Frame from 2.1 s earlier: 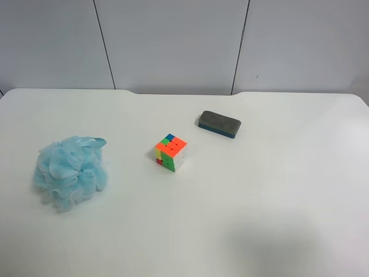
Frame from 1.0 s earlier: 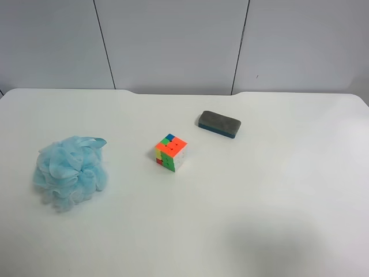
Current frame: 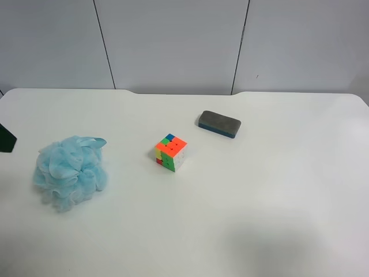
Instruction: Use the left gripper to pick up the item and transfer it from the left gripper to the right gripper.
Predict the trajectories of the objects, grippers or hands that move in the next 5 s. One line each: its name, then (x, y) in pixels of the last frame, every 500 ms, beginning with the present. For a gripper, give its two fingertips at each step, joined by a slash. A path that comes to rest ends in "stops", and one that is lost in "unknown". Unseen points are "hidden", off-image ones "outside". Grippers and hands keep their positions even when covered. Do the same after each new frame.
light blue mesh bath sponge: (71, 173) (71, 173) (71, 173) (71, 169) (69, 140) (86, 93) (124, 85) (178, 112) (192, 119) (200, 123) (200, 122)
left gripper: (14, 147)/(0, 144) (66, 157)/(13, 151) (86, 161)/(39, 156) (84, 172)/(44, 165) (70, 137)/(58, 135) (81, 90)/(76, 91) (115, 80)/(110, 82) (168, 107)/(163, 109) (182, 115)/(177, 117) (190, 119)/(185, 121) (191, 118)/(186, 121)

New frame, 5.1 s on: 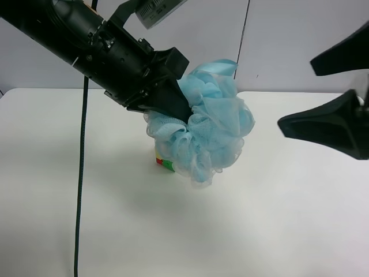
light blue mesh bath sponge: (200, 122) (200, 121) (198, 117) (198, 115) (195, 115) (192, 115) (190, 115) stops
left gripper: (191, 118)/(186, 121) (193, 116)/(188, 119) (200, 113)/(195, 116) (199, 110)/(194, 113) (162, 99)/(147, 102) (126, 89)/(100, 92) (90, 78)/(52, 82) outside outside outside outside
right gripper: (280, 127)/(313, 68) (209, 151)/(234, 89) (198, 155)/(220, 100) (205, 133)/(210, 121) (204, 132)/(209, 121) stops

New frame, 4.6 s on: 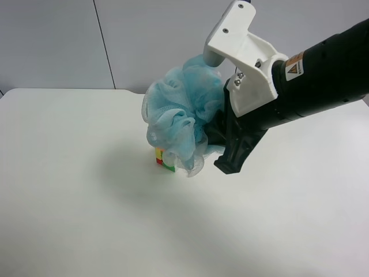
light blue mesh bath sponge: (189, 115) (189, 116) (243, 129) (289, 141) (293, 148) (283, 172) (286, 172) (288, 172) stops
right gripper: (202, 130)/(206, 120) (202, 132)/(206, 122) (244, 143)/(248, 135) (282, 154)/(286, 148) (290, 165)/(294, 161) (276, 189)/(294, 183) (287, 179)/(332, 163) (336, 165)/(361, 151) outside outside outside

